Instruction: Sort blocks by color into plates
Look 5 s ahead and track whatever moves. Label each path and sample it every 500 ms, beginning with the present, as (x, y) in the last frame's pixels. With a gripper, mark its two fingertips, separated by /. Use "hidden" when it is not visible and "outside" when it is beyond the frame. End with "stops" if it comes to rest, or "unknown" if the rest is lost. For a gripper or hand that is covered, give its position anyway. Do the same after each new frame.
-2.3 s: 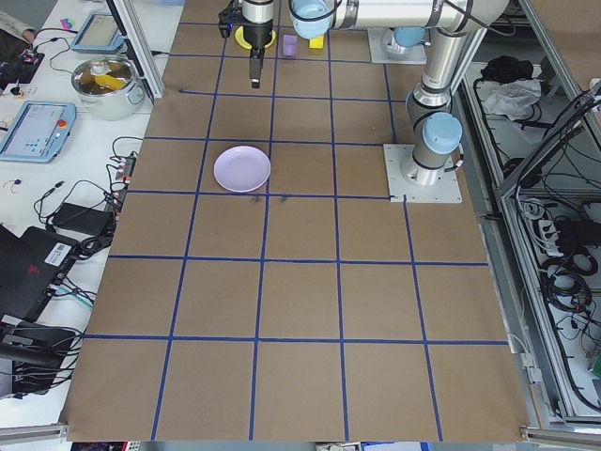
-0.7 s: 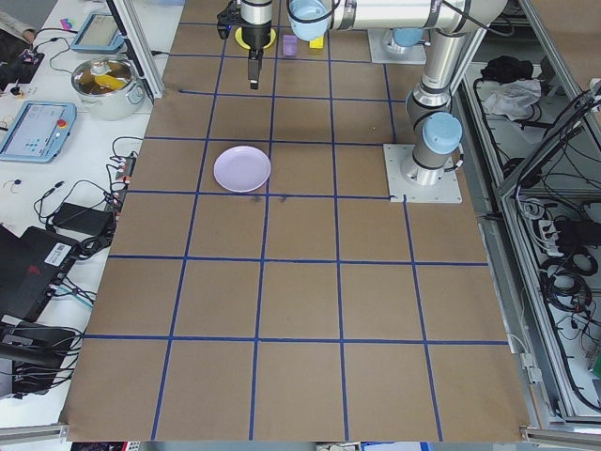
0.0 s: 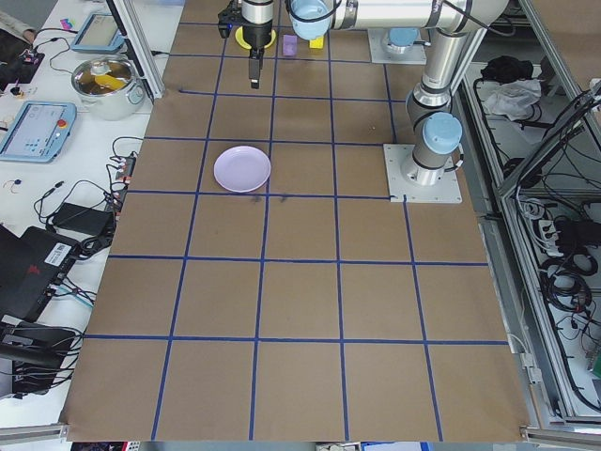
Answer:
purple block: (290, 45) (290, 45) (290, 45) (290, 45) (290, 45) (290, 45) (290, 45) (290, 45) (290, 45) (290, 45) (292, 62)
right gripper: outside outside (316, 43)/(316, 37) outside outside outside outside outside outside (289, 50)/(289, 42) (291, 67)/(291, 60)

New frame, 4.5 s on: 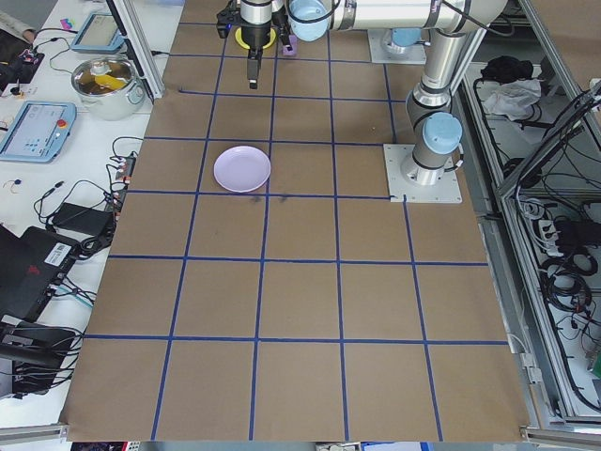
purple block: (290, 45) (292, 64) (293, 83) (295, 102) (293, 107) (292, 110) stops
left gripper: (254, 89)/(254, 85) (254, 91)/(254, 86) (255, 92)/(255, 87) (256, 93)/(256, 88) (260, 97)/(260, 92) (268, 94)/(268, 89) (279, 88)/(279, 83) (285, 98)/(285, 93) (290, 107)/(290, 100) (292, 111)/(292, 105) (290, 114)/(290, 107)
right gripper: (289, 50)/(289, 42) (291, 69)/(291, 61) (292, 88)/(293, 80) (294, 105)/(295, 98) (287, 88)/(288, 81) outside outside outside outside outside outside

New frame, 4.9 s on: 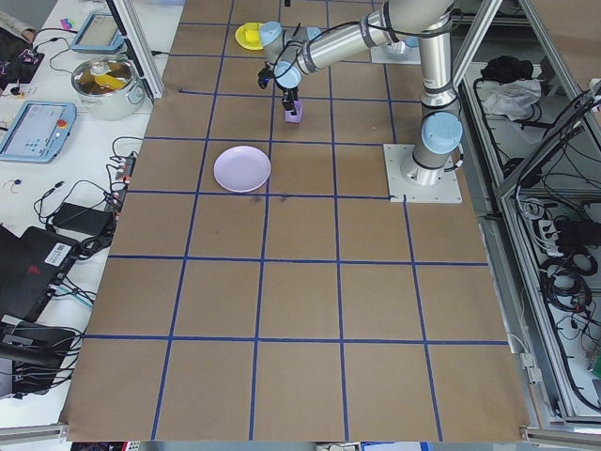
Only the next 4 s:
purple block: (293, 112) (272, 107) (254, 116) (244, 134) (239, 148) (234, 163) (232, 166) stops
left gripper: (293, 115)/(293, 108) (272, 110)/(272, 103) (253, 119)/(254, 112) (243, 136)/(244, 129) (239, 150)/(239, 142) (234, 163)/(235, 156) (242, 143)/(243, 136) (253, 116)/(254, 110) (264, 90)/(265, 84)

